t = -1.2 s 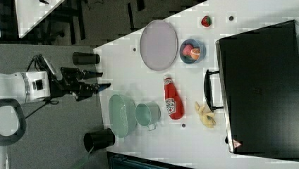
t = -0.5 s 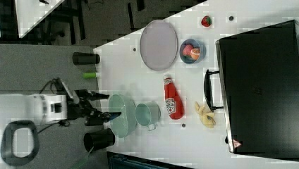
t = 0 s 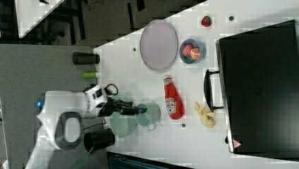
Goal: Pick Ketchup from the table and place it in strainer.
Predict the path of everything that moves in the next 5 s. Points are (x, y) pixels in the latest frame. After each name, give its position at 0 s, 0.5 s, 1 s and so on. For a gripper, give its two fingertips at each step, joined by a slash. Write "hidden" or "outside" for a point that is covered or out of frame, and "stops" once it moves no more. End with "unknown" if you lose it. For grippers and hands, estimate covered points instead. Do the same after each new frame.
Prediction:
red ketchup bottle: (173, 99) (173, 99) (173, 99) (171, 99) (154, 98) (137, 97) (121, 97) (109, 108) (112, 111) (118, 112) (122, 114)
robot gripper: (147, 110)/(133, 104) (159, 104)/(146, 104) (170, 101)/(157, 104) (176, 102)/(163, 106) (160, 102)/(147, 106) (144, 101)/(131, 106) (128, 102)/(116, 106) (116, 113)/(106, 116) (117, 117)/(107, 119) (120, 119)/(112, 121) (118, 116)/(109, 119)

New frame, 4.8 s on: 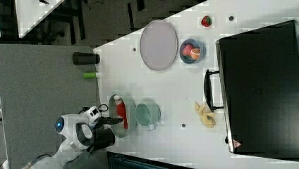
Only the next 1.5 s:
robot gripper: (122, 120)/(114, 121) (117, 111)/(107, 111) (123, 103)/(111, 92) (128, 96)/(115, 76)

